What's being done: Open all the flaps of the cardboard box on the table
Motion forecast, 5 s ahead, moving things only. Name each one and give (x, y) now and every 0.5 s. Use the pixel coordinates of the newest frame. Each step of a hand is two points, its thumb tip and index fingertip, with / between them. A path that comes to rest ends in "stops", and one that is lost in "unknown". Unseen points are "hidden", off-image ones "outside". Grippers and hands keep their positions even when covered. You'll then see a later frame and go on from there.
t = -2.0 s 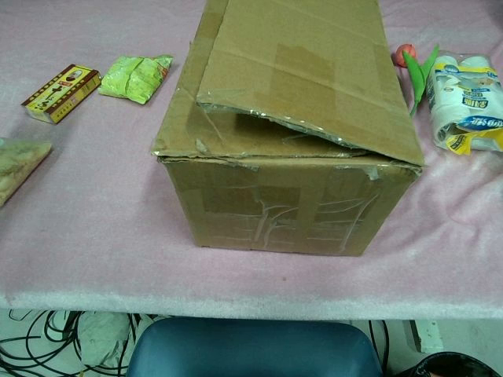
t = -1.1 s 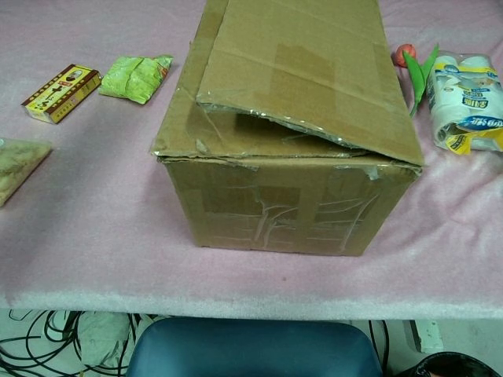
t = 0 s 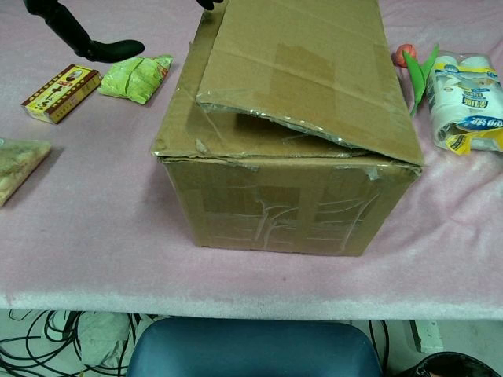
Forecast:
left robot hand: (142, 47)/(210, 7) (193, 38)/(255, 0) outside outside (364, 2)/(417, 0) outside outside outside outside outside outside
right robot hand: outside outside outside outside outside outside outside outside outside (301, 1)/(338, 7) (306, 3)/(347, 13)

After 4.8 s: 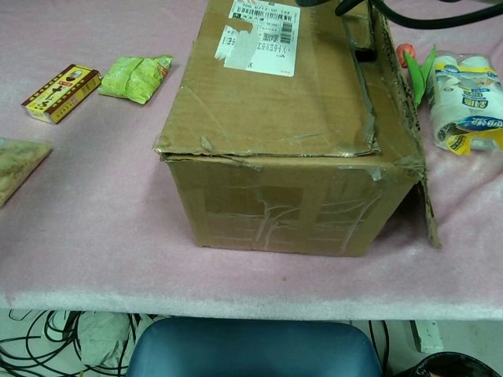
brown cardboard box: (290, 123) (288, 122) (286, 122) (279, 120) stops
right robot hand: (299, 2)/(338, 13) (317, 5)/(360, 13) (291, 6)/(346, 16) outside outside outside outside outside outside outside outside

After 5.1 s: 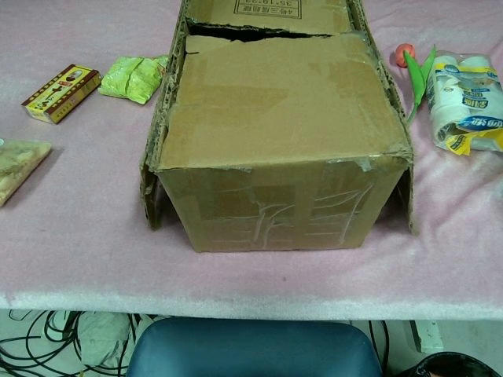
brown cardboard box: (277, 120) (277, 120) (277, 120) (279, 122) (280, 123) (280, 123) (280, 127) (282, 146) stops
left robot hand: outside (271, 0)/(248, 0) (304, 2)/(281, 36) outside outside outside outside outside outside outside outside

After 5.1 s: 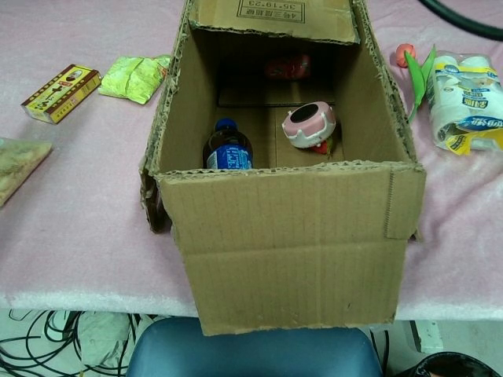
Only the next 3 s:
right robot hand: outside (248, 56)/(228, 10) (255, 115)/(240, 75) (260, 123)/(248, 90) (248, 17)/(236, 0) outside outside

